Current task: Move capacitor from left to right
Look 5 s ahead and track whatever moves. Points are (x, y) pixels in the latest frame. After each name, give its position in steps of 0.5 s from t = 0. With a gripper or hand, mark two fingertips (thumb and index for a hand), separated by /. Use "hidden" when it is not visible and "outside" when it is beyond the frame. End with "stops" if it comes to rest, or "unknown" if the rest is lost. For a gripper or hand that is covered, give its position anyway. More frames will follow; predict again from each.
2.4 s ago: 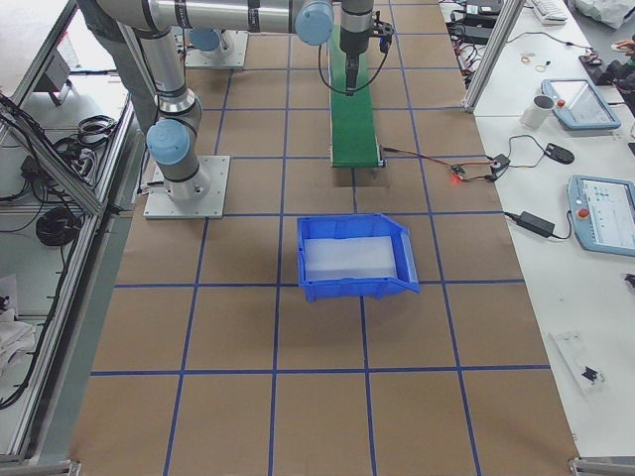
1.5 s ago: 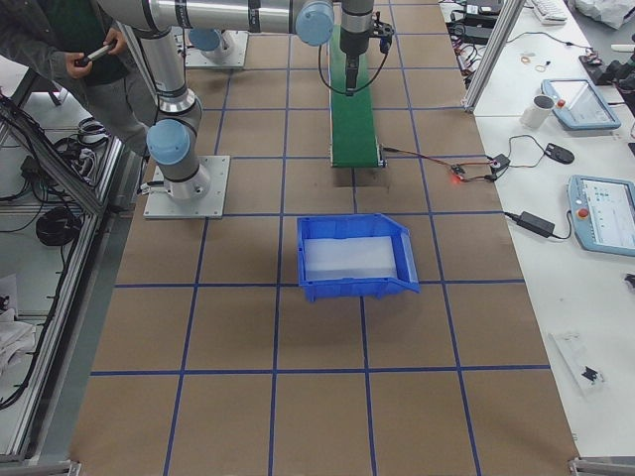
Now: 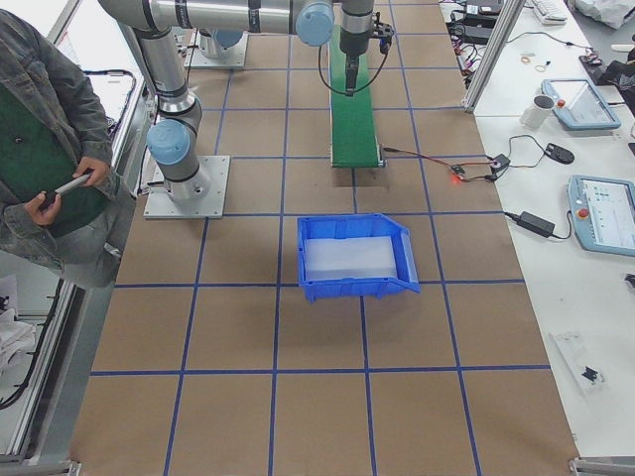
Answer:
human hand on the left: (45, 193)/(60, 196) (39, 218)/(55, 220) (34, 243)/(51, 244) (29, 266)/(47, 267) (43, 250)/(61, 256) (54, 237)/(72, 246) (57, 231)/(74, 241) (60, 226)/(76, 235) (54, 222)/(70, 231) (42, 219)/(61, 228) (45, 221)/(63, 230)
human hand on the right: (74, 176)/(83, 185) (61, 185)/(73, 202) (47, 194)/(63, 218) (34, 203)/(53, 233) (43, 182)/(58, 205) (51, 165)/(63, 184) (54, 161)/(66, 180) (57, 157)/(70, 176) (54, 164)/(65, 185) (48, 178)/(55, 203) (55, 171)/(61, 195)
robot's left gripper: outside outside outside outside outside outside outside outside outside stops

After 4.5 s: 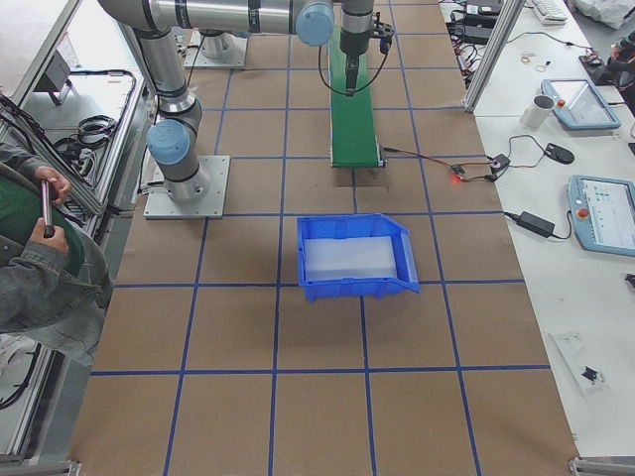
human hand on the left: (42, 219)/(61, 228) (45, 221)/(63, 229) (48, 222)/(65, 231) (50, 224)/(67, 232) (39, 223)/(57, 228) (27, 221)/(47, 224) (33, 222)/(53, 229) (43, 224)/(63, 236) (37, 230)/(56, 238) (29, 243)/(47, 248) (18, 263)/(38, 263)
human hand on the right: (48, 178)/(55, 203) (54, 171)/(61, 196) (61, 164)/(67, 189) (67, 158)/(74, 181) (70, 159)/(78, 180) (72, 159)/(82, 179) (68, 159)/(76, 181) (62, 160)/(69, 185) (52, 177)/(62, 201) (46, 199)/(57, 219) (44, 224)/(54, 238)

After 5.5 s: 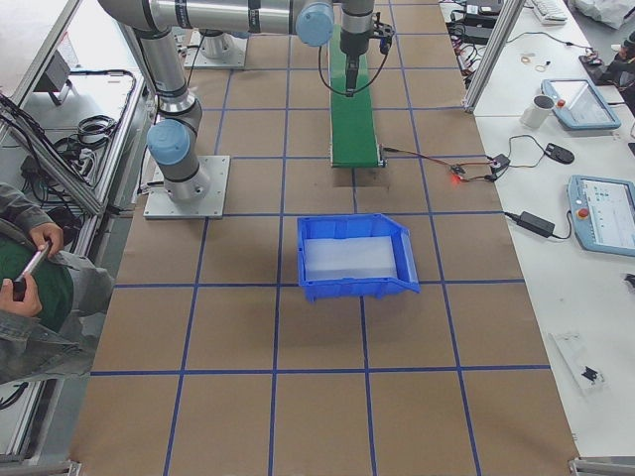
human hand on the left: (8, 281)/(29, 277) (19, 287)/(38, 291) (10, 310)/(21, 315) (4, 318)/(20, 323) (6, 305)/(28, 310) (8, 295)/(28, 301) (11, 291)/(29, 298) (14, 298)/(30, 307) (19, 331)/(32, 341) (23, 365)/(34, 375) (27, 343)/(40, 352)
human hand on the right: (42, 247)/(51, 256) (34, 238)/(48, 246) (30, 189)/(54, 205) (30, 155)/(56, 178) (24, 167)/(38, 189) (19, 196)/(27, 214) (22, 222)/(34, 242) (25, 219)/(41, 237) (27, 147)/(50, 158) (29, 75)/(59, 79) (34, 117)/(59, 123)
robot's left gripper: (308, 2)/(309, 5) outside/(310, 3) outside outside (336, 2)/(335, 8) (340, 22)/(339, 27) (342, 32)/(341, 37) (346, 30)/(345, 34) stops

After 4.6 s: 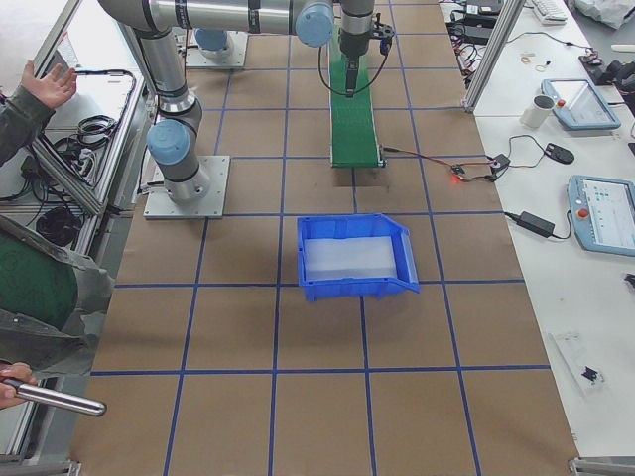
human hand on the left: (24, 371)/(35, 381) (27, 337)/(41, 345) (31, 303)/(48, 310) (35, 279)/(53, 285) (27, 279)/(46, 285) (26, 280)/(44, 285) (14, 279)/(29, 284) (4, 278)/(15, 284) (20, 283)/(34, 291) (35, 288)/(51, 297) (26, 286)/(43, 295)
human hand on the right: (30, 62)/(61, 65) (35, 128)/(59, 136) (41, 194)/(57, 206) (46, 241)/(57, 255) (39, 244)/(52, 253) (40, 244)/(53, 253) (51, 225)/(62, 238) (61, 206)/(70, 225) (53, 208)/(58, 233) (46, 209)/(47, 240) (46, 210)/(51, 237)
robot's left gripper: (348, 32)/(347, 37) (348, 32)/(348, 38) (355, 18)/(354, 30) outside/(369, 6) outside outside outside outside outside stops
robot's right gripper: (351, 78)/(349, 97) (351, 78)/(349, 97) (351, 78)/(350, 97) (351, 79)/(350, 98) (350, 79)/(348, 98) (345, 86)/(344, 105) (351, 92)/(350, 113) (353, 104)/(352, 126) (355, 117)/(355, 139) stops

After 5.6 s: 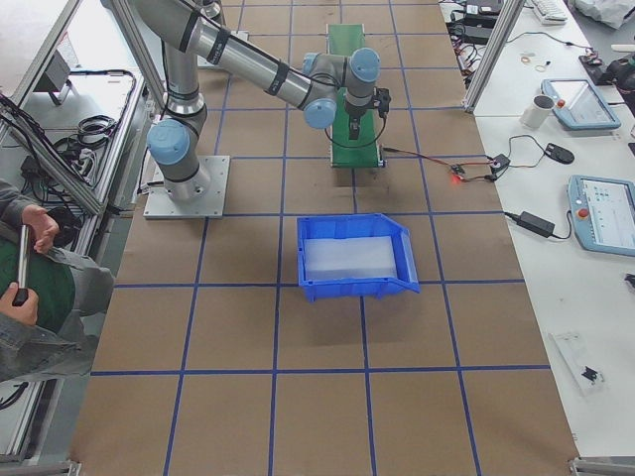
small dark capacitor: hidden hidden (351, 123) (352, 126) (352, 131) (353, 136) (355, 137) (357, 138) (361, 161) (354, 192) (347, 217)
robot's right gripper: (352, 115)/(352, 138) (352, 116)/(351, 139) (351, 117)/(351, 140) (351, 119)/(350, 141) (352, 121)/(352, 143) (355, 128)/(354, 146) (348, 134)/(348, 142) (358, 136)/(358, 144) (363, 157)/(363, 166) (356, 188)/(357, 198) (346, 218)/(347, 229)

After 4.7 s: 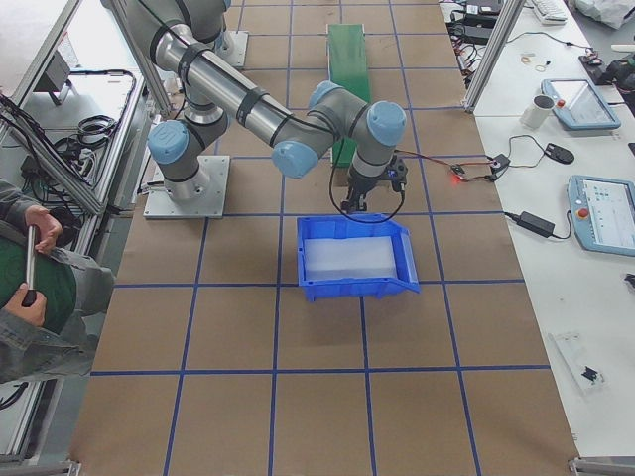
small dark capacitor: (350, 205) (345, 226) (342, 241) (350, 242) (358, 244) stops
human hand on the right: (48, 211)/(57, 235) (52, 211)/(63, 232) (54, 210)/(66, 230) (51, 211)/(61, 233) (47, 211)/(57, 235) (39, 223)/(53, 239) (33, 234)/(51, 243) (39, 234)/(51, 249) (45, 234)/(50, 256) stops
robot's right gripper: (351, 203)/(352, 213) (343, 227)/(344, 238) (345, 244)/(345, 255) (356, 244)/(357, 255) (362, 239)/(364, 252) (363, 229)/(367, 253) (362, 205)/(368, 236) (359, 164)/(361, 194) (358, 118)/(359, 145) (353, 95)/(354, 120) (346, 80)/(346, 103)

